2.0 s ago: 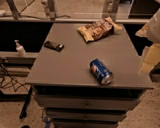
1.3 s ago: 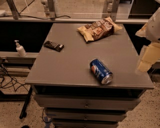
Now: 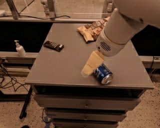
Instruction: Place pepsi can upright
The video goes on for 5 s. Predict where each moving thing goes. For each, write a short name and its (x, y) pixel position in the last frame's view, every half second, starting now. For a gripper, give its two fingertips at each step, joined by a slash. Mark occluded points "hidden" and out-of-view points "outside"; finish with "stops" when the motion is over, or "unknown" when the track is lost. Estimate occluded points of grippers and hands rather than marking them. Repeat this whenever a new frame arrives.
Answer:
blue Pepsi can: (101, 71) (101, 71) (102, 71) (102, 70) (101, 70) (101, 70) (101, 70) (106, 64) (110, 58) (113, 53) (115, 51)
robot gripper with yellow fingers: (84, 75)/(108, 46) (81, 84)/(108, 53) (80, 88)/(108, 57) (80, 85)/(106, 59) (83, 81)/(105, 60) (87, 77)/(103, 61) (92, 72)/(102, 63) (95, 66)/(104, 56) (99, 59)/(106, 50) (102, 54)/(108, 45) (104, 50)/(108, 44)

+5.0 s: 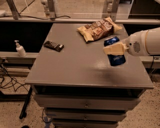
blue Pepsi can: (115, 51) (114, 51) (116, 53) (118, 50) (117, 48) (116, 47) (116, 47) (114, 48) (114, 50) (112, 55) (111, 58)
robot gripper with yellow fingers: (104, 50)/(108, 44) (104, 50)/(108, 44) (107, 50)/(111, 46) (110, 47)/(114, 43) (109, 45)/(114, 42) (108, 45)/(113, 41) (108, 45)/(113, 40) (107, 49)/(112, 39) (107, 54)/(112, 40) (106, 60)/(110, 45) (105, 62)/(109, 48)

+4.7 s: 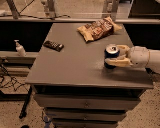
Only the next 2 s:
robot gripper with yellow fingers: (106, 61)/(109, 47) (105, 62)/(109, 48) (106, 66)/(108, 47) (109, 69)/(111, 44) (116, 69)/(119, 39)

